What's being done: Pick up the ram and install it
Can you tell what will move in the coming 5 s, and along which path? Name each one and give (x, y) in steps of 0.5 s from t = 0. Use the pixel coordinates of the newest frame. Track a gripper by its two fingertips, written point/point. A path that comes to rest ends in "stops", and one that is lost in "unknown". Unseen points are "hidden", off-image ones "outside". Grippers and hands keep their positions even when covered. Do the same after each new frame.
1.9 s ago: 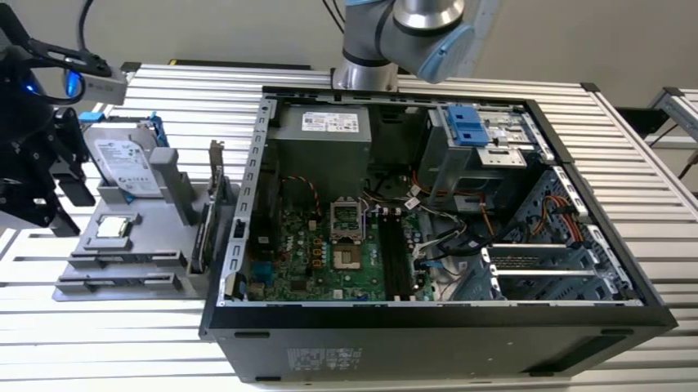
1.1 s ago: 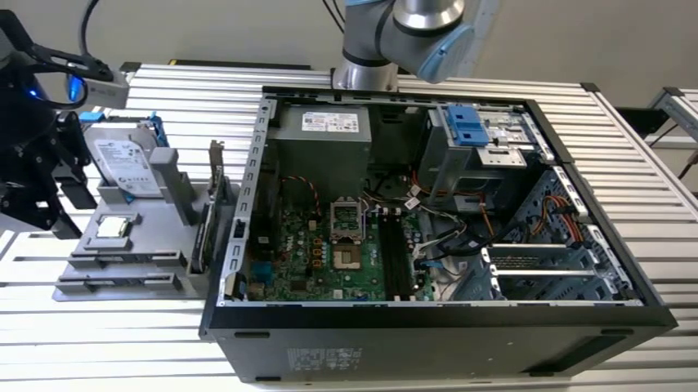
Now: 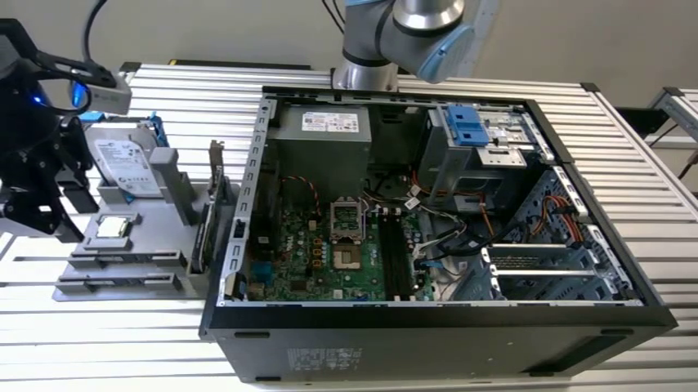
gripper: (91, 189)/(60, 250) (92, 191)/(61, 252) (93, 193)/(62, 254) (94, 195)/(63, 255) (95, 196)/(65, 257) (96, 198)/(66, 259) (97, 200)/(67, 260) (98, 201)/(68, 262) stops

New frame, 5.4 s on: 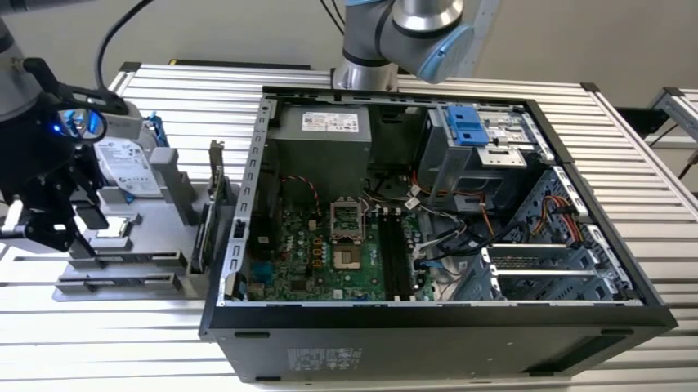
gripper: (101, 207)/(72, 267) (102, 208)/(73, 268) (102, 210)/(74, 269) (103, 211)/(74, 270) (104, 212)/(75, 272) (104, 213)/(76, 273) (105, 214)/(76, 273) (105, 215)/(77, 274) (106, 216)/(78, 275) stops

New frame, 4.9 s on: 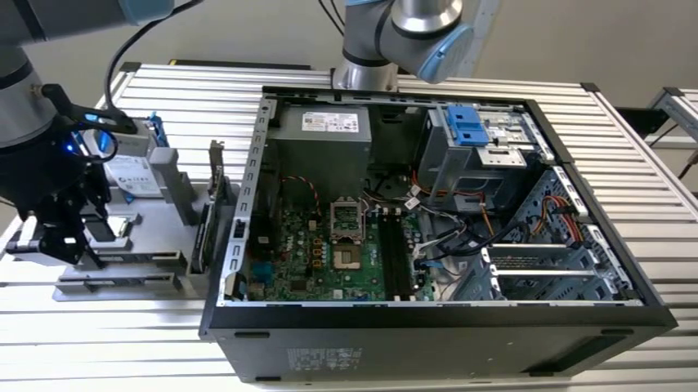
gripper: (108, 220)/(80, 279) (109, 222)/(82, 281) (110, 224)/(84, 282) (111, 226)/(85, 284) (111, 227)/(85, 285) (112, 227)/(85, 285) (112, 227)/(86, 286) (112, 227)/(87, 287) (112, 229)/(87, 291) (111, 234)/(86, 296) (113, 237)/(88, 298)

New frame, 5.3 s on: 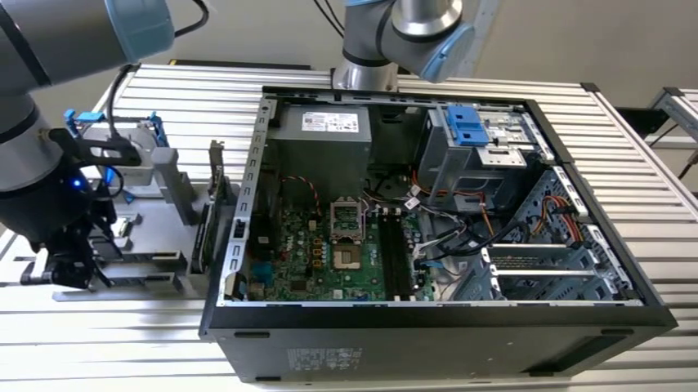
gripper: (114, 238)/(90, 300) (115, 240)/(92, 302) (114, 242)/(95, 302) (116, 243)/(97, 304) (117, 244)/(99, 305) (118, 245)/(100, 305) (121, 248)/(103, 307) stops

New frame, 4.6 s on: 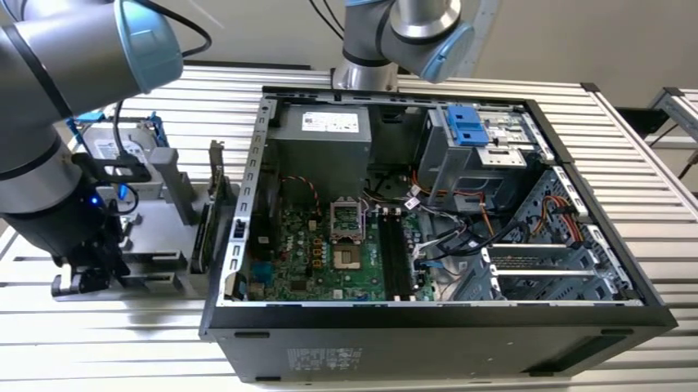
gripper: (122, 249)/(105, 308) (122, 249)/(106, 308) (119, 279)/(117, 285) (119, 282)/(119, 282) (119, 282)/(119, 282) (119, 282)/(119, 282) (118, 281)/(118, 281) (117, 280)/(117, 280) stops

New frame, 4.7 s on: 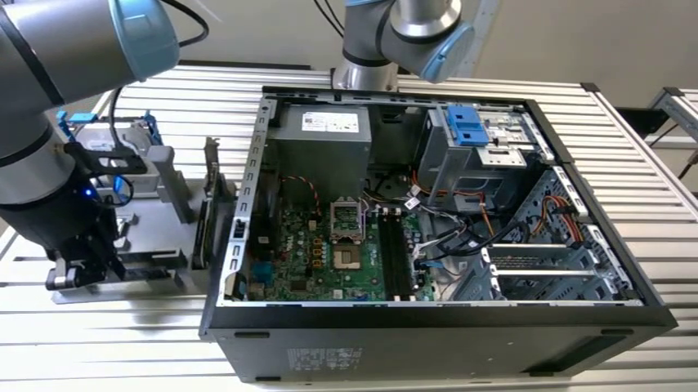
RAM stick: (111, 275) (110, 275) (109, 274) (108, 273) (106, 272) (105, 271) (103, 270) stops

